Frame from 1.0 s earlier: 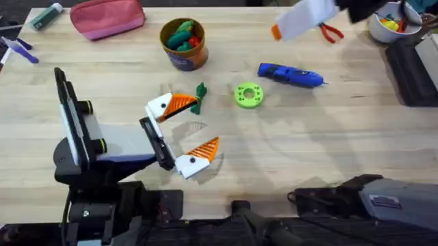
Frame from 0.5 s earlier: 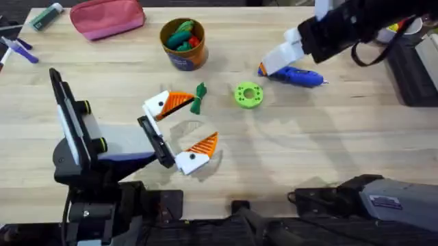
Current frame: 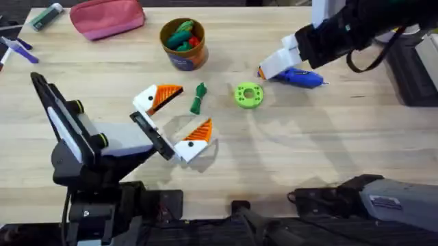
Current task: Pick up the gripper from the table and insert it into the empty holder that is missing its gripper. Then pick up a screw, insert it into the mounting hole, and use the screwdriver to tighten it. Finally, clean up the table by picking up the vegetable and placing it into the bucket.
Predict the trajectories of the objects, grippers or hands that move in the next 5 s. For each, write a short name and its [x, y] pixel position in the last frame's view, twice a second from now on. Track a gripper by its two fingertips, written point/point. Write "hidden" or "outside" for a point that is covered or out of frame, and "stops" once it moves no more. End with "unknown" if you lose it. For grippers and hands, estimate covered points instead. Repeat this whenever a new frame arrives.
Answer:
green toy vegetable bundle: [198, 98] [198, 98] [198, 98] [198, 98] [198, 98] [198, 98] [198, 98] [197, 98] [189, 71] [171, 21] [174, 27]
left gripper: [183, 88]/[211, 118] [159, 81]/[194, 101] [151, 73]/[187, 87] [167, 66]/[197, 79] [172, 77]/[204, 88] [176, 91]/[210, 102] [178, 94]/[210, 103] [187, 96]/[205, 102] [186, 69]/[194, 72] [169, 17]/[178, 20] [172, 22]/[181, 25]

